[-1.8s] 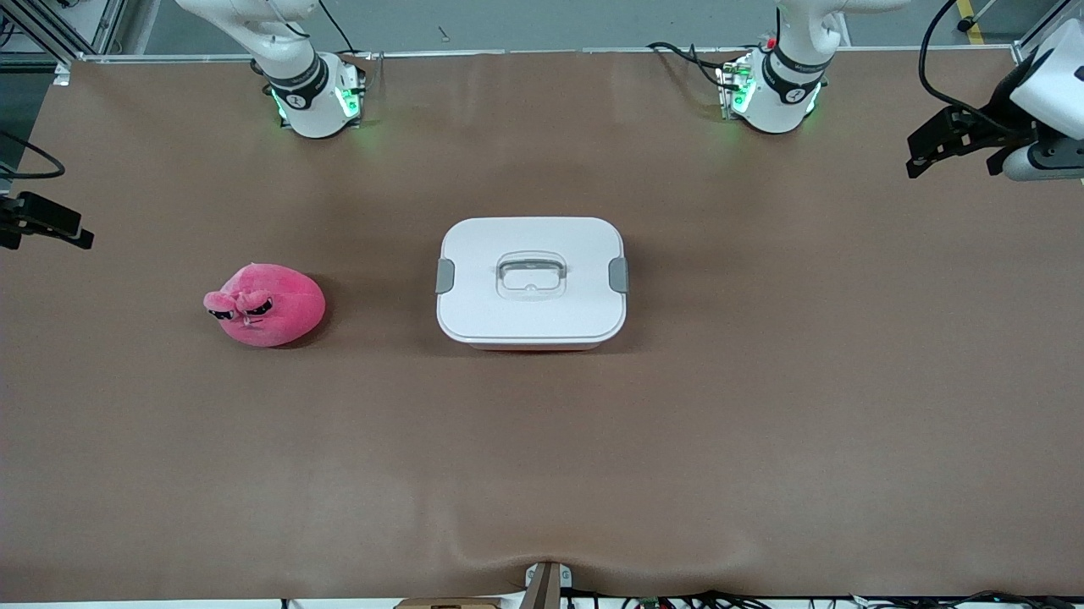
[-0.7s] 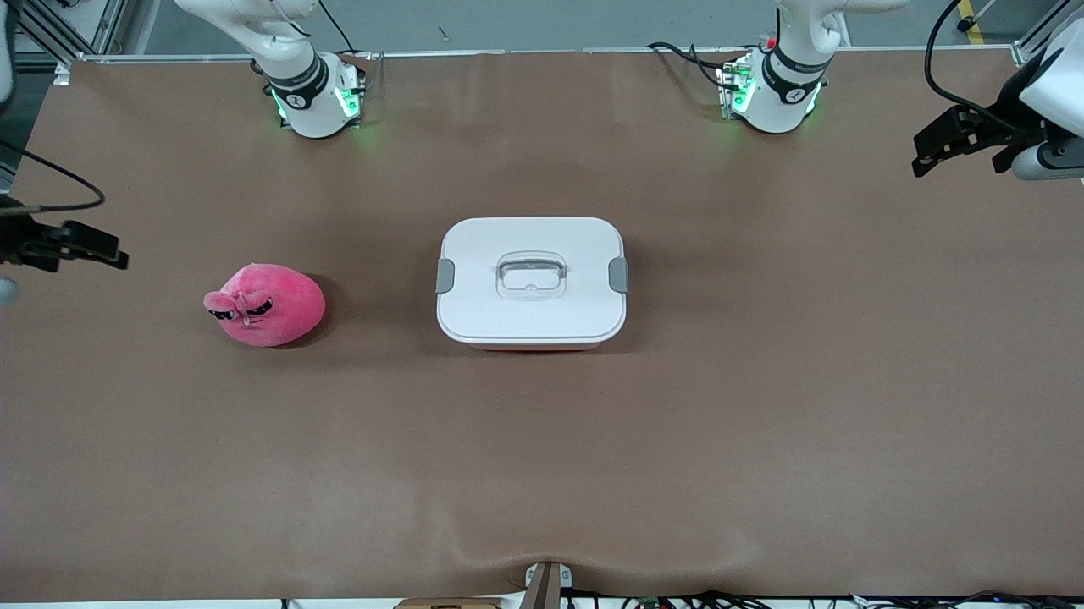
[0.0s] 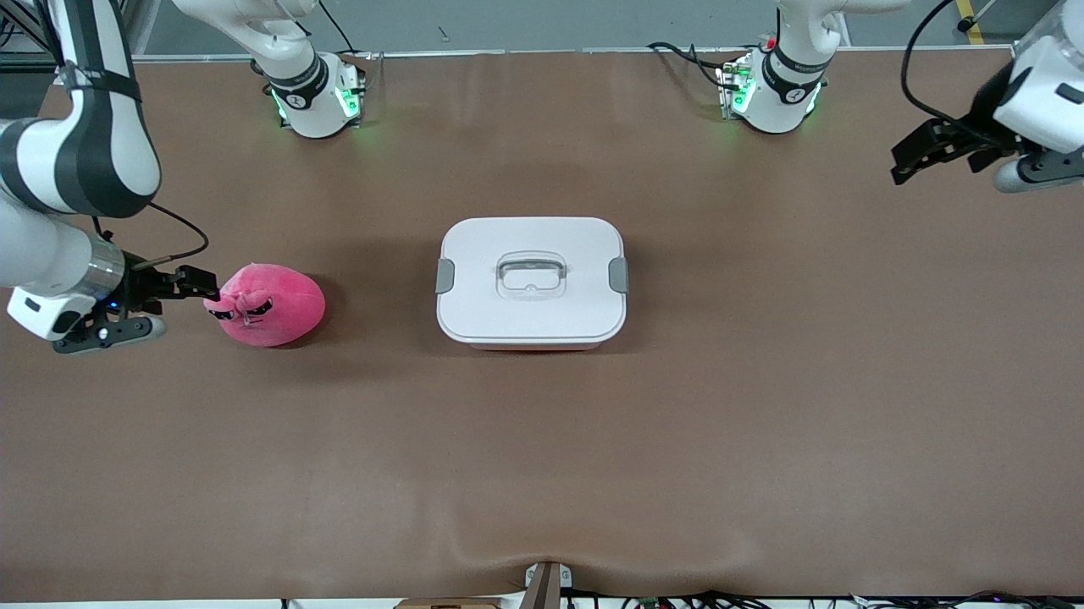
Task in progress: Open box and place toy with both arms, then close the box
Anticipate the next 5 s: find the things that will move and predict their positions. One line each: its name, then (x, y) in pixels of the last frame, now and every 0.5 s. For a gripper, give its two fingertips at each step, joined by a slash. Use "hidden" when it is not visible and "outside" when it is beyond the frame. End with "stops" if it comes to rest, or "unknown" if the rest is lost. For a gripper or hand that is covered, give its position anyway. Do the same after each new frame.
robot's left gripper: (895, 179)/(965, 167) (794, 192)/(853, 162) (691, 237)/(727, 194) (616, 256)/(629, 207) (570, 267)/(573, 222) (556, 264)/(554, 226) (549, 271)/(548, 236) (531, 278)/(531, 246) (531, 277)/(530, 251) stops
robot's right gripper: (164, 309)/(217, 297) (213, 313)/(262, 296) (224, 308)/(266, 293) (237, 305)/(260, 297) (244, 301)/(250, 299) (243, 300)/(244, 300) (237, 303)/(238, 302) (214, 295)/(215, 294) stops

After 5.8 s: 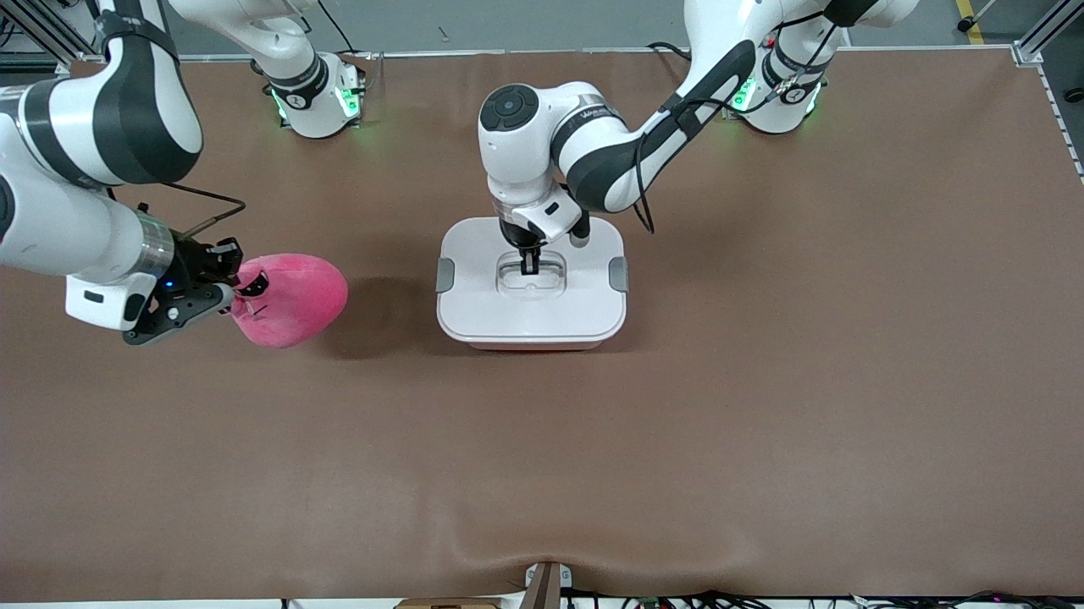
pink plush toy: (288, 299) (300, 304) (325, 292) (336, 277) (343, 275) (399, 253) (444, 244) (463, 254) (480, 261) (474, 256) (485, 280)
white box lid with grey handle: (532, 279) (532, 279) (524, 274) (549, 275) (605, 284) (681, 295) (726, 292) (754, 284) (779, 276) stops
robot's left gripper: (532, 269)/(532, 266) (531, 270)/(531, 266) (523, 265)/(523, 262) (533, 260)/(533, 257) (607, 273)/(607, 269) (692, 291)/(693, 287) (753, 286)/(754, 282) (786, 282)/(787, 278) (797, 279)/(798, 274) stops
robot's right gripper: (234, 280)/(235, 280) (267, 275)/(268, 274) (282, 270)/(283, 269) (283, 251)/(284, 250) (311, 236)/(312, 235) (383, 214)/(383, 213) (436, 195)/(436, 194) (459, 195)/(459, 193) (469, 211)/(469, 209) (475, 224)/(474, 223) (477, 232)/(477, 231)

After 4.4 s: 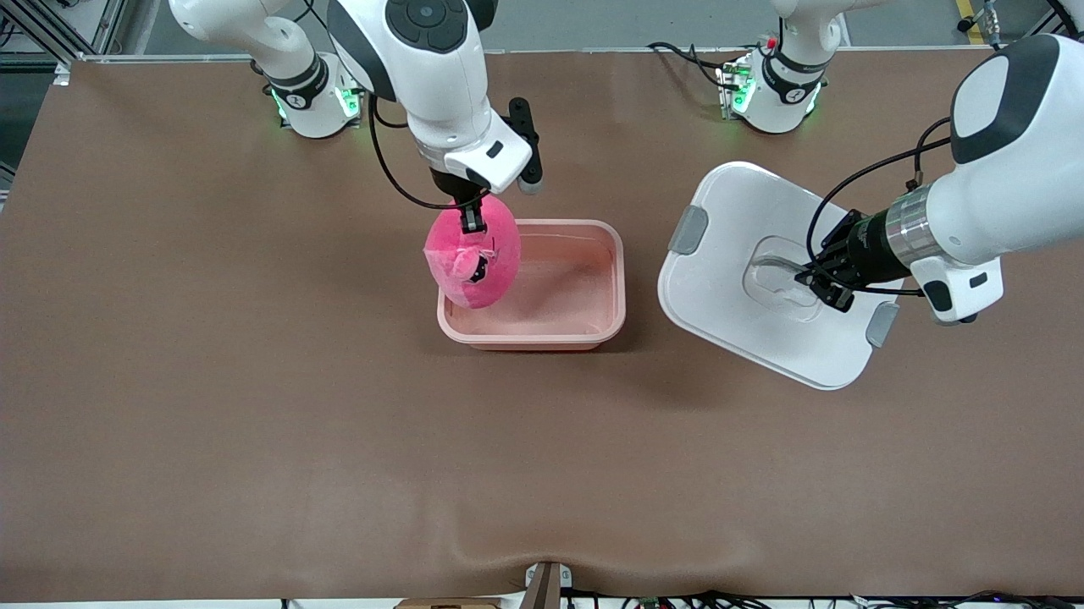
pink plush toy: (473, 252) (486, 281) (483, 279) (483, 279) (492, 282) (530, 288) (542, 287) (540, 288) (540, 288) hidden hidden
white box lid with grey handle: (781, 276) (781, 276) (781, 276) (781, 273) (781, 270) (778, 268) (743, 268) (679, 275) (614, 287) (582, 291) (556, 289)
robot's left gripper: (800, 279)/(802, 275) (800, 279)/(801, 275) (800, 279)/(801, 274) (799, 278)/(801, 273) (799, 275)/(801, 270) (799, 274)/(801, 269) (773, 269)/(774, 264) (682, 280)/(683, 275) (624, 287)/(625, 283) (584, 285)/(584, 281) (560, 283)/(559, 280)
robot's right gripper: (474, 222)/(474, 221) (477, 232)/(477, 231) (475, 237)/(475, 236) (477, 241)/(477, 240) (478, 247)/(476, 239) (482, 267)/(469, 224) (418, 298)/(417, 244) (308, 286)/(337, 231) (173, 294)/(221, 246) (85, 271)/(149, 243) (74, 261)/(137, 265)

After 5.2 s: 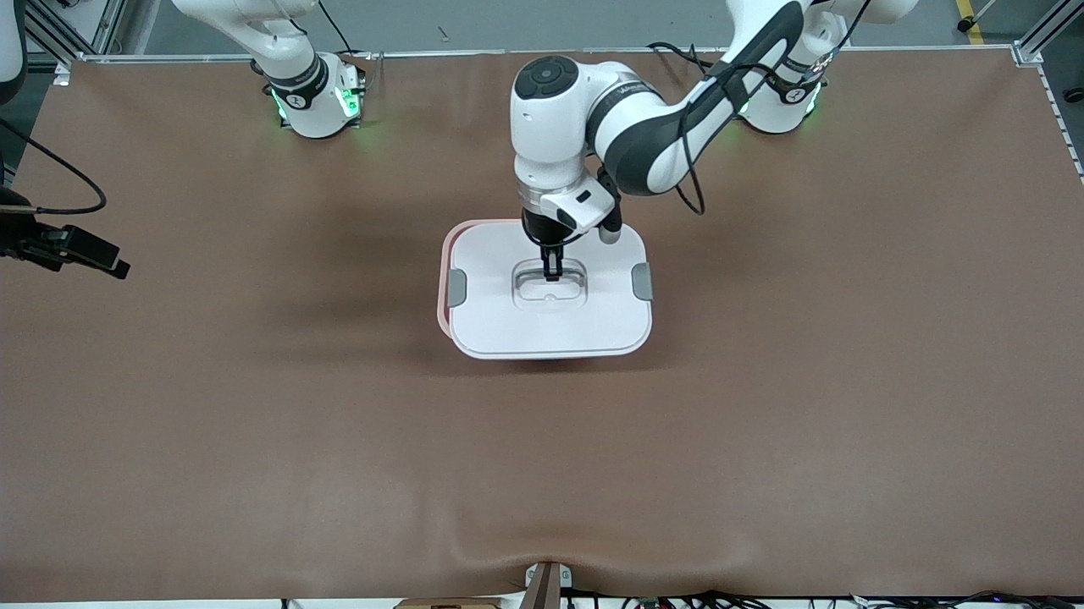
robot's left gripper: (552, 279)/(551, 276) (536, 266)/(536, 263) stops
robot's right gripper: (66, 268)/(127, 274) (45, 254)/(108, 262) (42, 241)/(106, 248) (48, 247)/(114, 248) (33, 247)/(101, 247) (35, 246)/(102, 245) (37, 246)/(105, 245) (35, 246)/(103, 245) (34, 246)/(102, 245) (29, 246)/(98, 245) (22, 245)/(92, 244)

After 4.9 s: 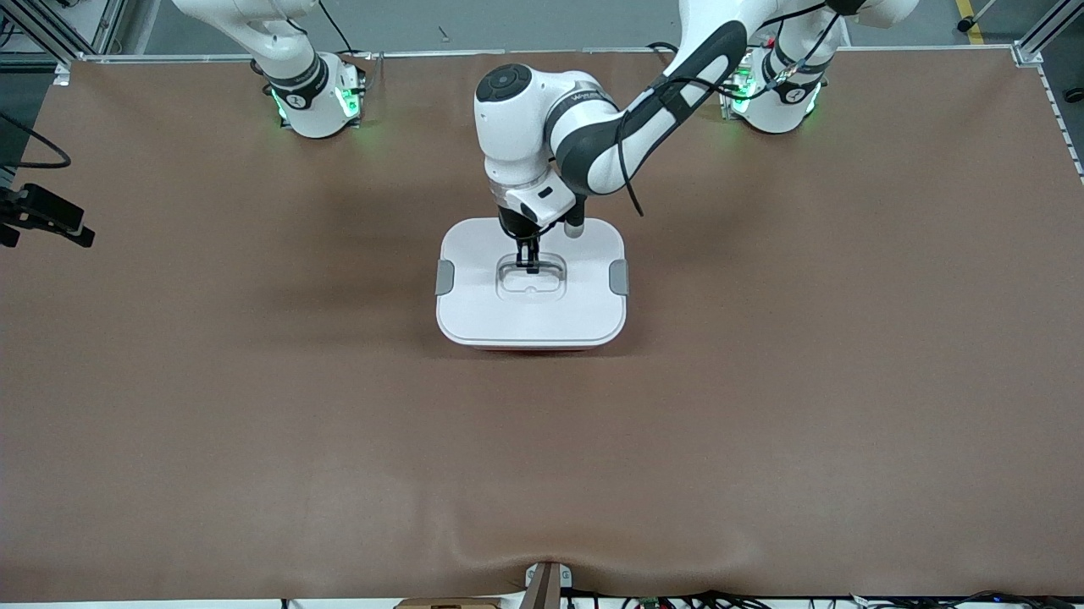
robot's left gripper: (532, 271)/(532, 268) (532, 271)/(532, 268) (532, 270)/(532, 267) (533, 269)/(533, 266) (537, 280)/(539, 256) (542, 280)/(544, 241) (590, 301)/(589, 256) (661, 339)/(668, 289) (723, 342)/(753, 296) (828, 323)/(878, 287) (887, 283)/(955, 265)
robot's right gripper: (22, 245)/(91, 244) (26, 245)/(96, 244) (31, 244)/(100, 242) (32, 243)/(101, 241) (46, 247)/(114, 245) (41, 247)/(110, 245) (29, 246)/(99, 245) (17, 245)/(88, 244) stops

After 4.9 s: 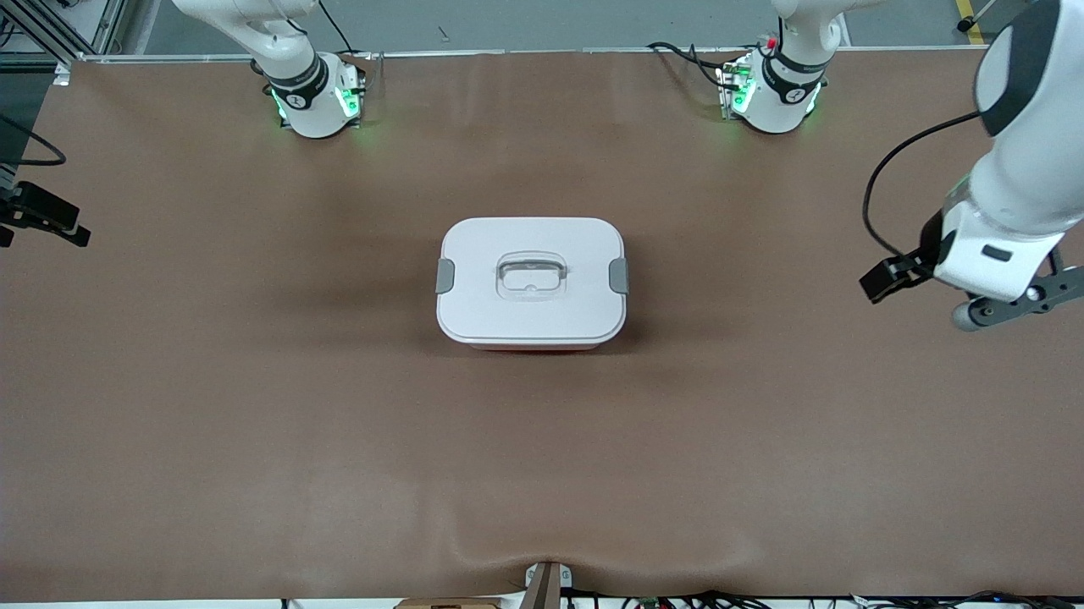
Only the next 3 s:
robot's left gripper: (874, 296)/(940, 274) (904, 230)/(976, 221) (893, 194)/(966, 188) (900, 191)/(975, 188) (901, 190)/(976, 188) (896, 187)/(971, 186) (890, 186)/(963, 185)

